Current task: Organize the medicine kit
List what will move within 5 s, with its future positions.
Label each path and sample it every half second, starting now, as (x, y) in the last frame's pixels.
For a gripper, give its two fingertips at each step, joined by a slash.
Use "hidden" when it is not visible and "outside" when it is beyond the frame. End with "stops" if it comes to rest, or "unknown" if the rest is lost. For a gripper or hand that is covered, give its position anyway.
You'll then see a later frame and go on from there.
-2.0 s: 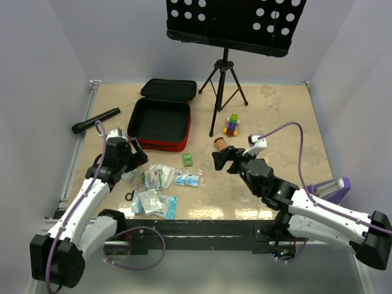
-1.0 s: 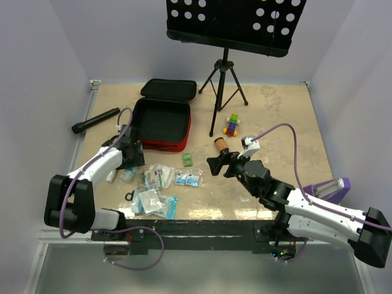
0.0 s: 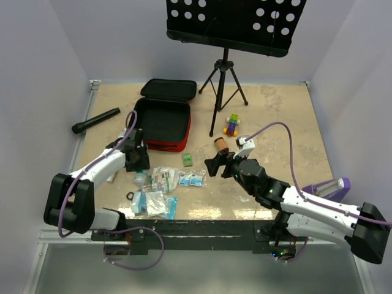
white bottle with green label: (140, 177) (139, 174) (143, 136) (144, 123) (143, 120) stops
brown bottle with orange cap: (222, 146) (222, 146) (222, 146) (222, 146) (222, 146) (222, 146) (222, 146) hidden hidden hidden (218, 156)
robot's left gripper: (138, 169)/(147, 168) (136, 166)/(145, 165) (134, 126)/(144, 124) (139, 116)/(148, 115) (139, 113)/(147, 113) (138, 112)/(148, 111) (131, 105)/(147, 101) (153, 145)/(167, 144) (147, 151)/(161, 149) (146, 152)/(160, 151) (147, 155)/(160, 153)
robot's right gripper: (205, 160)/(224, 157) (206, 160)/(225, 157) (204, 155)/(223, 151) (202, 154)/(221, 150) (202, 154)/(221, 149) (203, 154)/(222, 149) (206, 154)/(225, 150) (213, 145)/(232, 147) (207, 133)/(225, 133) (213, 139)/(227, 139) (208, 146)/(219, 144)

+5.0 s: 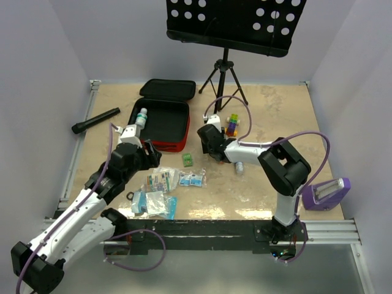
brown bottle with orange cap: (218, 155) (208, 167) (210, 176) (211, 178) (206, 172) (206, 172) (208, 169) (210, 162) (211, 159) (209, 159) (203, 158)
clear bag of blue wipes: (192, 179) (191, 179) (191, 179) (191, 179) (191, 179) (191, 179) (192, 182) (195, 186) stops
robot's left gripper: (147, 155)/(160, 153) (149, 157)/(163, 155) (154, 161)/(167, 160) (158, 158)/(170, 157) (190, 154)/(198, 155) (195, 161)/(203, 163) (195, 169)/(201, 171) (189, 166)/(198, 168) (200, 147)/(214, 157) (208, 146)/(218, 158) (203, 152)/(211, 159)
robot's right gripper: (208, 146)/(219, 144) (189, 157)/(198, 152) (195, 170)/(205, 163) (195, 163)/(208, 158) (205, 188)/(205, 188) (209, 190)/(210, 189) (216, 178)/(218, 178) (215, 167)/(225, 168) (215, 164)/(227, 164) (214, 167)/(225, 166) (214, 167)/(225, 166)

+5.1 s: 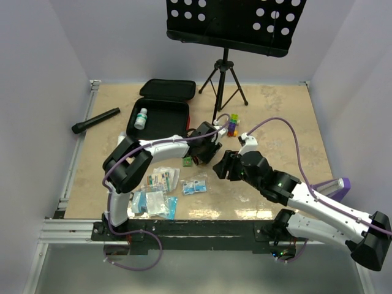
brown bottle with orange cap: (202, 158) (200, 160) (198, 162) (204, 166) (203, 166) (198, 163) (195, 151) (160, 119) (155, 124) (152, 121) (152, 120)
robot's left gripper: (203, 152)/(211, 159) (198, 156)/(209, 163) (199, 159)/(207, 164) (205, 160)/(215, 162) (199, 160)/(212, 165) (198, 162)/(206, 166) (198, 146)/(207, 149) (156, 111)/(167, 111) (150, 123)/(159, 123) (148, 119)/(157, 118) (145, 118)/(159, 116)

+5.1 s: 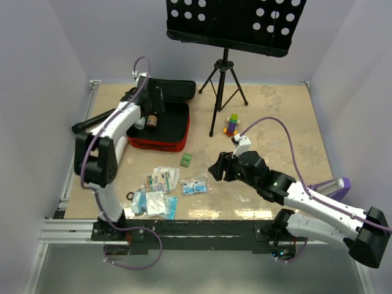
small white roll with blue label: hidden hidden (235, 164) (217, 168) (206, 170) (205, 169) (205, 169) (197, 163) (176, 136) (162, 119) (162, 120)
robot's left gripper: (138, 112)/(158, 108) (161, 136)/(183, 136) (169, 156)/(187, 156) (178, 164)/(194, 163) (178, 168)/(195, 166) (193, 174)/(210, 173) (202, 165)/(214, 163) (199, 161)/(202, 162) (166, 107)/(170, 107) (160, 110)/(164, 111) (157, 109)/(168, 114)
robot's right gripper: (209, 169)/(221, 166) (230, 149)/(243, 153) (232, 155)/(243, 159) (210, 163)/(217, 165) (201, 161)/(215, 164) (216, 161)/(229, 164) (221, 170)/(233, 172) (220, 169)/(232, 172) (217, 168)/(230, 169) (214, 166)/(227, 166) (211, 166)/(223, 165)

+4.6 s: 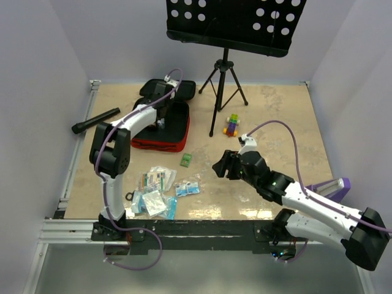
red and black medicine case: (161, 116) (161, 116) (161, 116) (161, 116) (162, 116) (165, 120) (171, 126) stops
white bottle with green label: hidden hidden hidden (141, 119) (141, 121) (144, 127) (151, 134) (153, 136) hidden hidden hidden
brown bottle with orange cap: (152, 120) (152, 120) (152, 120) (152, 120) (152, 122) (156, 127) (163, 134) (164, 136) hidden hidden hidden
small white roll with blue label: (162, 119) (162, 120) (163, 120) (163, 120) (163, 121) (167, 125) (173, 132) (175, 134) hidden hidden hidden
small green box: (186, 160) (186, 160) (186, 160) (186, 160) (186, 160) (187, 162) (189, 168) stops
robot's left gripper: (160, 110)/(164, 112) (155, 108)/(167, 113) (141, 105)/(163, 106) (130, 151)/(150, 147) (128, 158)/(147, 151) (131, 162)/(151, 155) (134, 161)/(153, 154) (139, 158)/(156, 152) (178, 141)/(185, 140) (177, 139)/(183, 138) (170, 128)/(181, 126)
robot's right gripper: (213, 166)/(225, 166) (211, 166)/(223, 165) (210, 165)/(222, 165) (198, 152)/(212, 152) (175, 136)/(188, 137) (189, 139)/(194, 139) (197, 149)/(203, 149) (195, 137)/(207, 137) (198, 148)/(207, 147) (199, 149)/(208, 149) (200, 150)/(211, 150)

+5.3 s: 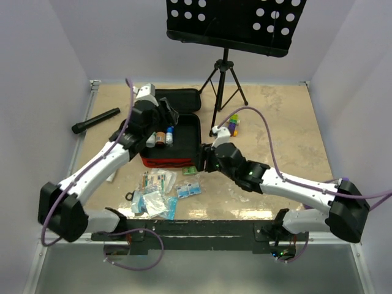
clear bag of white gauze: (154, 203) (154, 203) (157, 202) (167, 199) (173, 197) (175, 198) (176, 199) (179, 190) (182, 171) (176, 172) (171, 173)
robot's left gripper: (164, 117)/(177, 114) (130, 149)/(146, 142) (128, 156)/(145, 148) (130, 157)/(146, 150) (130, 160)/(147, 152) (129, 165)/(145, 157) (131, 166)/(147, 158) (134, 166)/(149, 159) (156, 153)/(169, 152) (171, 156)/(176, 159) (175, 157)/(175, 157)
robot's right gripper: (192, 160)/(203, 157) (151, 207)/(163, 197) (155, 204)/(163, 199) (176, 196)/(180, 195) (167, 192)/(180, 186) (168, 179)/(181, 174) (178, 192)/(182, 190) (181, 180)/(181, 180) (188, 163)/(188, 163) (184, 162)/(184, 162) (176, 159)/(193, 156)

